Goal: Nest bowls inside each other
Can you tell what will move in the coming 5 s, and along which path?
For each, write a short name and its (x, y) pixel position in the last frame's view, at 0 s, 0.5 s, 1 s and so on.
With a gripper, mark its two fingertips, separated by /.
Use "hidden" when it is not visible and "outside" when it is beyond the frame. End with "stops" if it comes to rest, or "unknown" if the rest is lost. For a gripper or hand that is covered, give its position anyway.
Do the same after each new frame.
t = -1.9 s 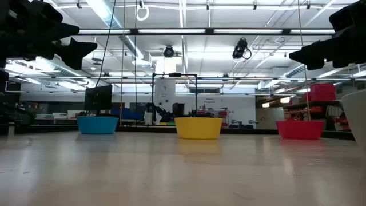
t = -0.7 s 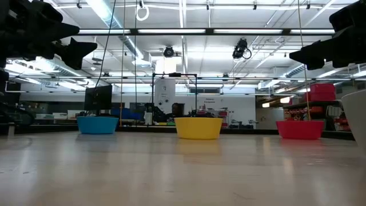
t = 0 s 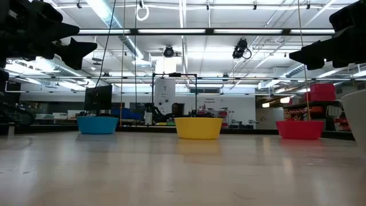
red bowl: (300, 129) (300, 129) (300, 129) (300, 129) (300, 129) (300, 129) (300, 129) (300, 129) (300, 129) (300, 129) (284, 120)
robot's left gripper: (96, 47)/(79, 32) (96, 47)/(79, 32) (98, 48)/(82, 34) (103, 54)/(96, 44) (103, 60)/(101, 51) stops
robot's right gripper: (300, 52)/(289, 57) (299, 51)/(289, 55) (298, 35)/(288, 44) (298, 33)/(287, 45) (293, 37)/(286, 48) (285, 94)/(285, 100) (278, 109)/(284, 113) (282, 103)/(289, 108) (284, 119)/(291, 121) (281, 122)/(288, 124) (281, 126)/(284, 126)

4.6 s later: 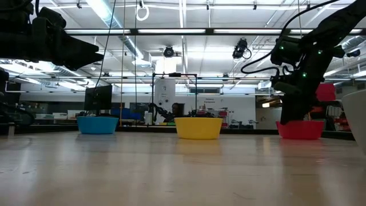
red bowl: (300, 129) (280, 117) (259, 105) (248, 83) (270, 19) (323, 17) (361, 26) hidden hidden hidden hidden
robot's right gripper: (282, 125)/(288, 126) (281, 125)/(282, 126) (254, 108)/(254, 108) (237, 69)/(237, 69) outside outside outside outside outside outside (361, 86)/(344, 93)

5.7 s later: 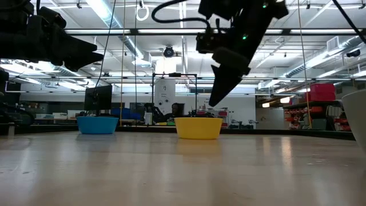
yellow bowl: (198, 128) (198, 128) (198, 128) (215, 99) (232, 71) (307, 52) (352, 40) hidden hidden hidden hidden
robot's right gripper: (210, 105)/(213, 103) (198, 112)/(201, 113) (195, 122)/(197, 122) (194, 116)/(194, 116) (222, 58)/(222, 58) (322, 4)/(322, 4) outside outside outside outside outside

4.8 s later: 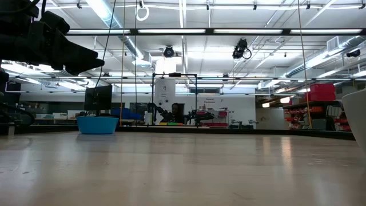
robot's left gripper: (104, 65)/(97, 58) (104, 65)/(97, 58) (104, 65)/(97, 58) (104, 65)/(97, 58) (100, 66)/(87, 52) (101, 95)/(101, 93) (103, 104)/(108, 106) (107, 119)/(112, 121) (109, 120)/(112, 122) stops
robot's right gripper: outside outside outside (361, 8)/(340, 31) (191, 4)/(197, 14) (178, 26)/(184, 34) (192, 26)/(197, 35) (198, 22)/(203, 33) (200, 19)/(205, 30) (203, 23)/(206, 31) outside

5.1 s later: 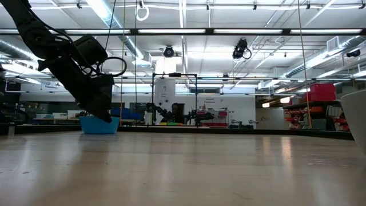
blue bowl: (100, 125) (101, 125) (101, 125) (101, 125) (102, 124) (103, 124) (116, 106) (137, 76) (169, 41) (281, 34) (341, 30)
robot's left gripper: (112, 120)/(112, 120) (112, 120)/(112, 120) (112, 120)/(112, 120) (112, 120)/(112, 120) (114, 119)/(114, 119) (115, 118)/(115, 118) (116, 119)/(116, 119) (138, 94)/(138, 94) (169, 22)/(169, 22) outside outside
robot's right gripper: outside outside (289, 45)/(289, 45) (287, 56)/(286, 57) (291, 37)/(290, 38) (268, 62)/(267, 62) (265, 78)/(265, 78) stops

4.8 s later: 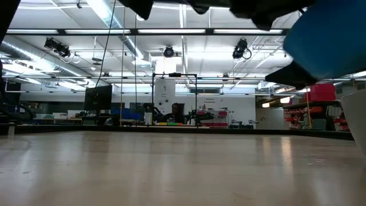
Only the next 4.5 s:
blue bowl: (336, 35) (347, 21) (355, 26) (357, 59) (360, 92) hidden hidden hidden hidden hidden
robot's left gripper: outside outside outside outside outside (354, 35)/(360, 16) (114, 1)/outside outside outside outside

